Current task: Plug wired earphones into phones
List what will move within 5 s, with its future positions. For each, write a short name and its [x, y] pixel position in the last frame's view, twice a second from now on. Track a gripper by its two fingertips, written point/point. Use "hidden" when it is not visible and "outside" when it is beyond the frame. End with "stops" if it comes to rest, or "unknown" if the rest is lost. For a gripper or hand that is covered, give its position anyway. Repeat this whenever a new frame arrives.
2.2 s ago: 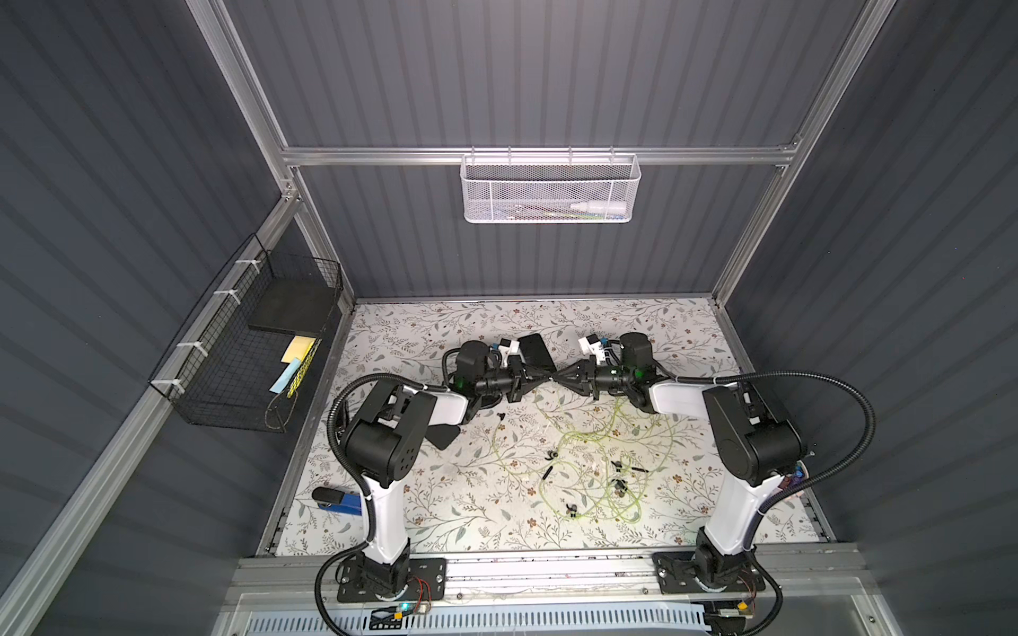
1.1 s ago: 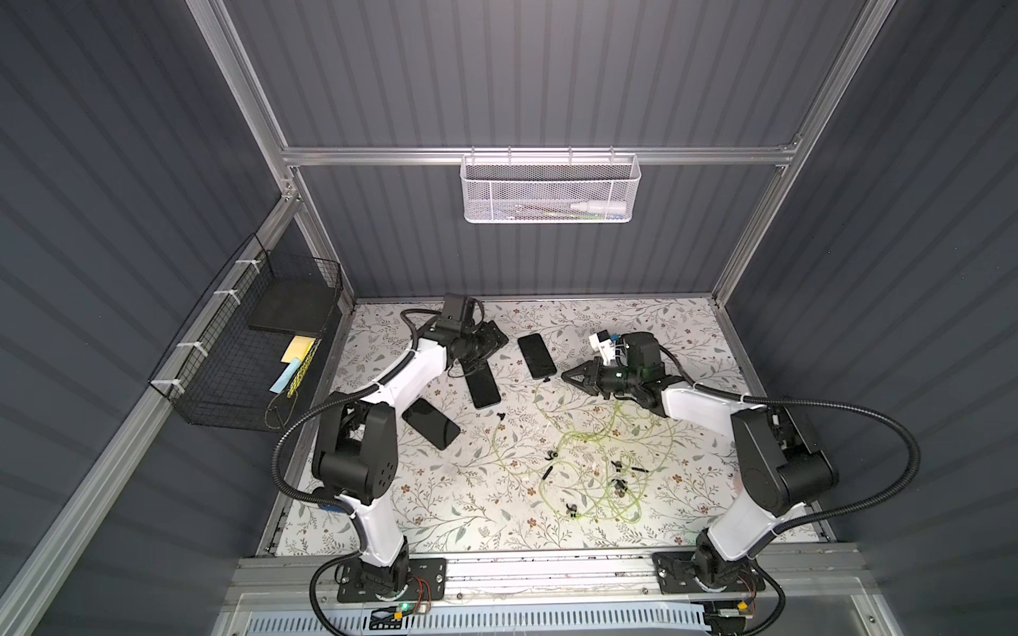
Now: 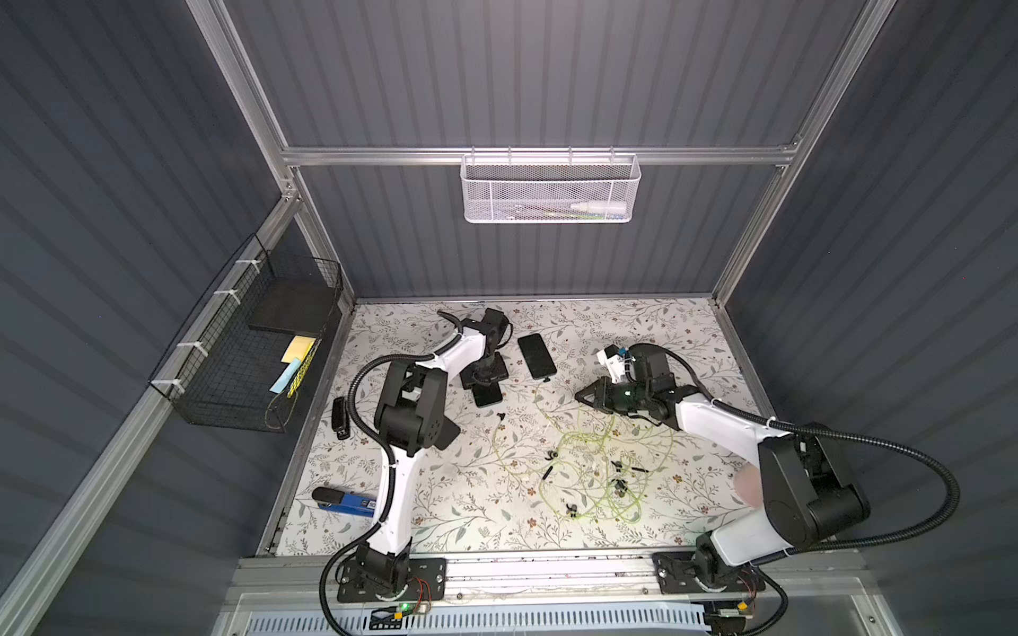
black smartphone with blue edge: [484, 382] [493, 380] [512, 364] [515, 363] [515, 363] [513, 363] [512, 362] stops
robot's left gripper: [472, 386]/[495, 379] [484, 383]/[505, 369] [512, 375]/[520, 350] [521, 375]/[521, 348] [520, 375]/[520, 348] [520, 375]/[520, 348] [519, 375]/[518, 348] [516, 374]/[516, 347] stops
robot's right gripper: [576, 397]/[577, 397] [569, 400]/[570, 400] [546, 385]/[547, 385] [551, 373]/[552, 373] [544, 371]/[545, 370] [540, 369]/[542, 369] [540, 366]/[541, 366] [537, 365]/[538, 364] [533, 365]/[534, 365] stops

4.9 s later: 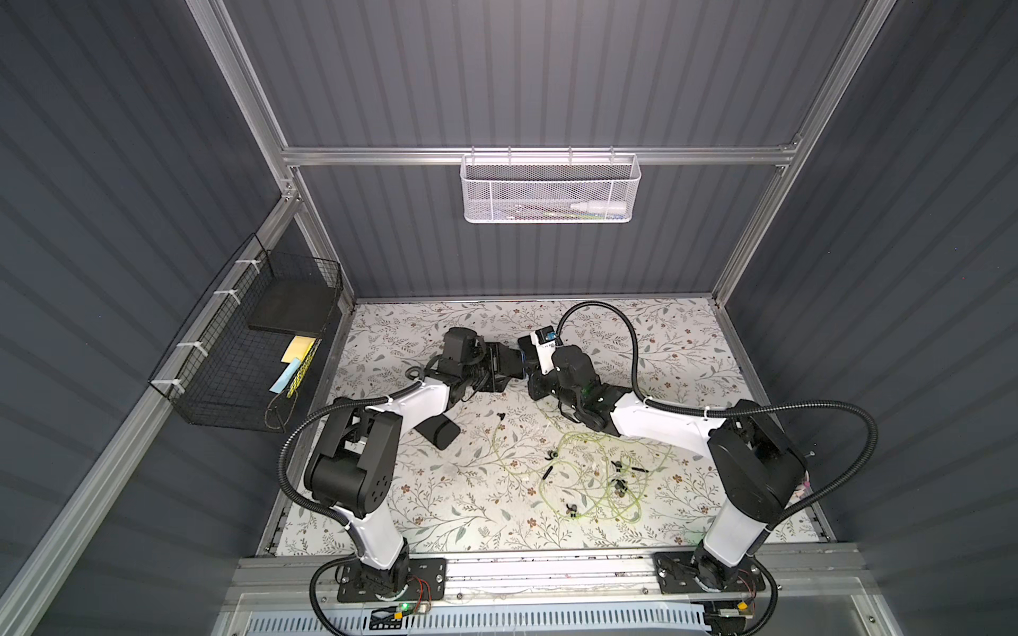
robot's left gripper: [511, 374]/[509, 347] [517, 380]/[517, 353] [504, 382]/[507, 356] [482, 359]/[500, 342] [501, 372]/[523, 363] [494, 372]/[516, 364] [493, 369]/[524, 356] [431, 371]/[461, 354] [426, 396]/[452, 378] [477, 397]/[493, 382] [493, 392]/[506, 380]
robot's right gripper: [524, 365]/[525, 364] [535, 370]/[547, 367] [543, 372]/[553, 371] [568, 391]/[579, 390] [575, 395]/[587, 394] [579, 397]/[592, 397] [567, 414]/[587, 413] [498, 424]/[516, 420] [498, 431]/[506, 429] [531, 418]/[531, 418] [538, 416]/[549, 416]

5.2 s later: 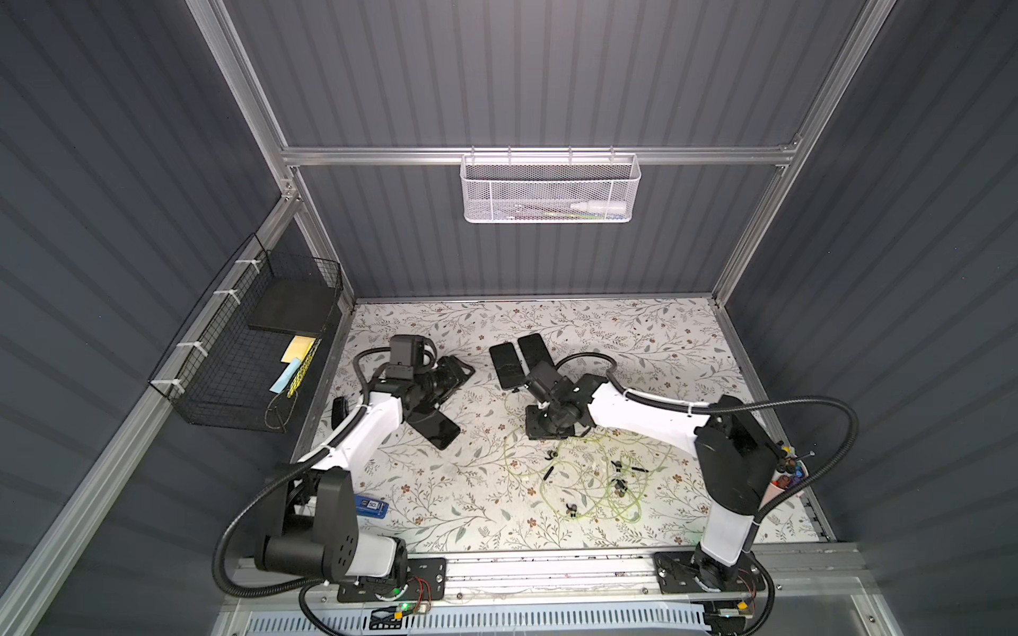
robot's left gripper: [461, 383]/[475, 370] [446, 395]/[462, 384] [447, 396]/[463, 385] [453, 390]/[469, 379] [488, 404]/[500, 392] [512, 406]/[517, 400] [521, 400]/[524, 397] [522, 403]/[526, 399] [526, 402]/[526, 402] [540, 391]/[540, 391] [544, 382]/[544, 382]
robot's right gripper: [527, 431]/[542, 430] [504, 424]/[520, 424] [506, 430]/[526, 430] [522, 432]/[524, 432] [540, 435]/[540, 435] [529, 422]/[529, 422] [526, 422]/[526, 422] [530, 420]/[530, 420] [529, 416]/[535, 418] [557, 394]/[562, 399] [550, 383]/[552, 387]

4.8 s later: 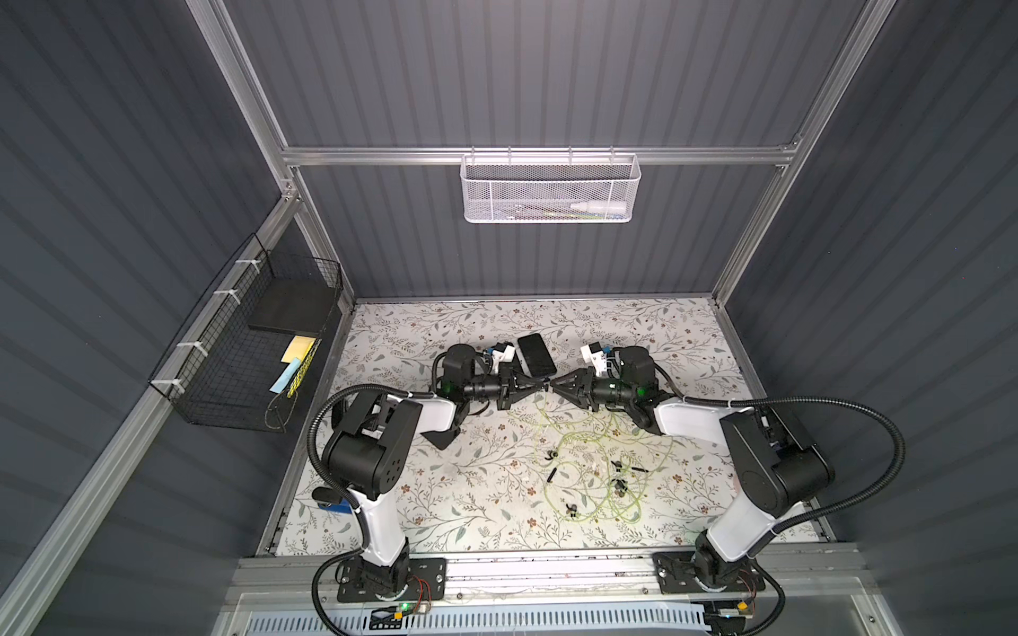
black smartphone: [431, 423] [431, 423] [431, 423] [431, 423] [431, 423] [431, 423] [432, 423] [447, 411] [478, 396] [486, 389] [487, 388]
robot's left gripper: [543, 384]/[543, 383] [544, 383]/[544, 383] [542, 388]/[545, 379] [455, 376]/[483, 363] [416, 432]/[449, 415] [423, 435]/[450, 411] [422, 436]/[445, 416] [434, 433]/[454, 414] [480, 399]/[489, 371] [491, 401]/[495, 372] [492, 402]/[495, 373]
robot's right gripper: [551, 384]/[554, 389] [546, 387]/[547, 389] [545, 388]/[546, 389] [558, 400]/[559, 400] [568, 414]/[569, 414] [568, 414]/[569, 414] [567, 415]/[568, 415] [565, 417]/[566, 417] [534, 411]/[535, 411] [523, 399]/[524, 399] [522, 397]/[523, 397]

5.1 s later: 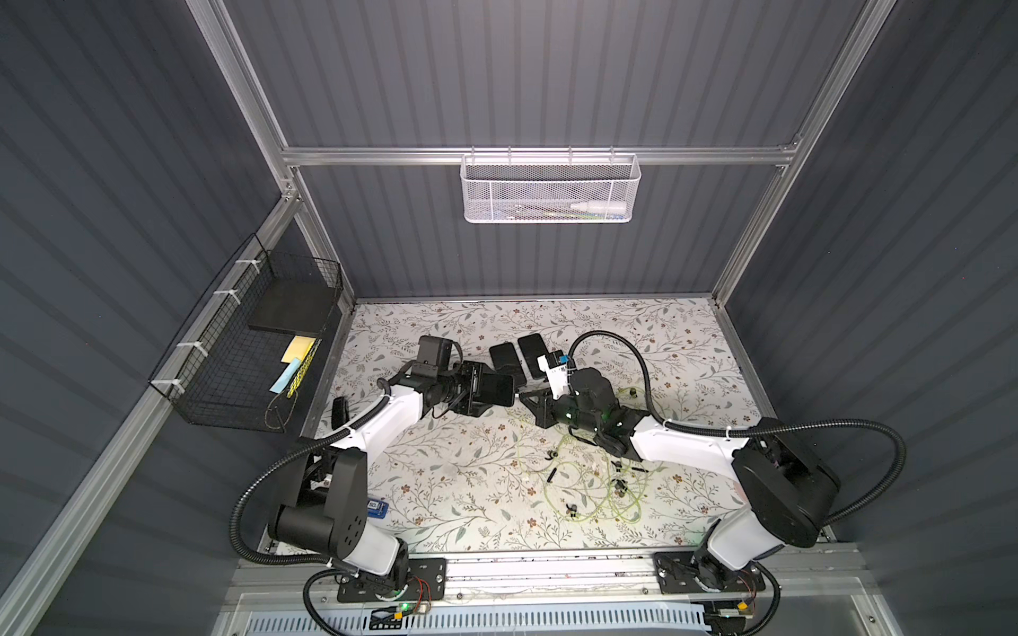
black smartphone: [487, 388] [488, 389] [488, 390] [488, 389] [488, 388] [487, 388] [485, 390] [484, 390] [482, 390] [464, 397] [468, 383]
robot's left gripper: [492, 401]/[495, 373] [493, 401]/[496, 372] [493, 404]/[497, 375] [494, 402]/[497, 373] [494, 401]/[497, 373] [492, 402]/[495, 373] [491, 403]/[494, 374] [489, 403]/[492, 375] [488, 404]/[490, 376] [463, 411]/[472, 384] [459, 388]/[482, 377]
robot's right gripper: [521, 397]/[522, 397] [518, 392]/[519, 391] [521, 392]/[522, 392] [521, 393]/[522, 393] [521, 394]/[522, 394] [520, 393]/[521, 393] [517, 394]/[518, 394] [514, 394]/[515, 394] [510, 395]/[511, 395] [525, 392]/[555, 383] [621, 375]/[658, 374]

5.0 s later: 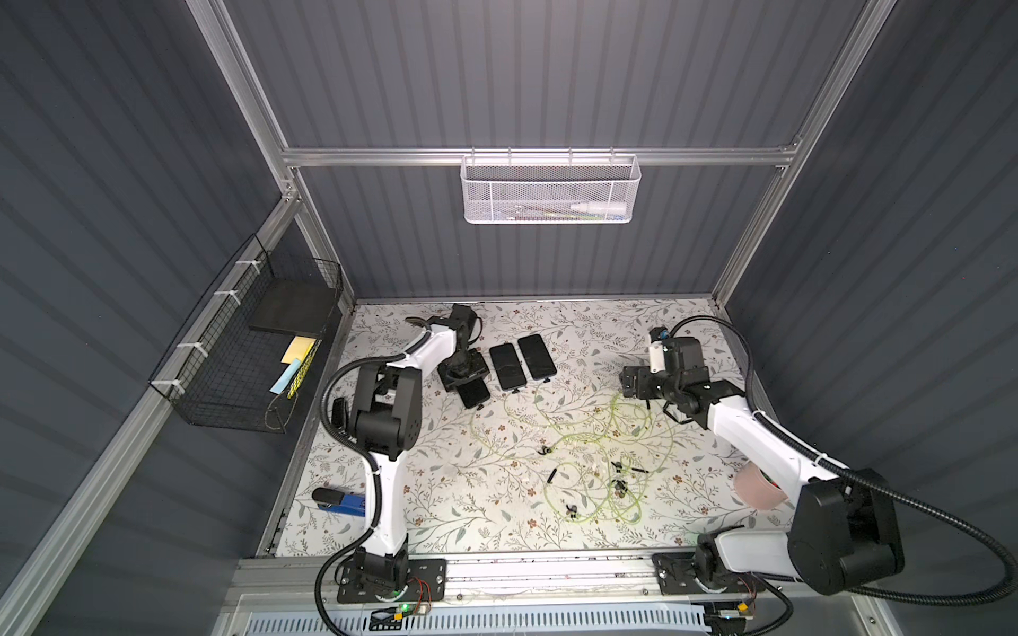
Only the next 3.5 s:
robot's left gripper: [459, 388]/[482, 377] [462, 392]/[488, 388] [453, 380]/[488, 378] [379, 383]/[418, 372] [386, 395]/[423, 385] [391, 392]/[428, 384] [383, 390]/[420, 382] [382, 394]/[419, 386]
robot's right gripper: [621, 375]/[658, 374] [641, 402]/[678, 401] [644, 380]/[680, 379] [653, 380]/[690, 381] stops

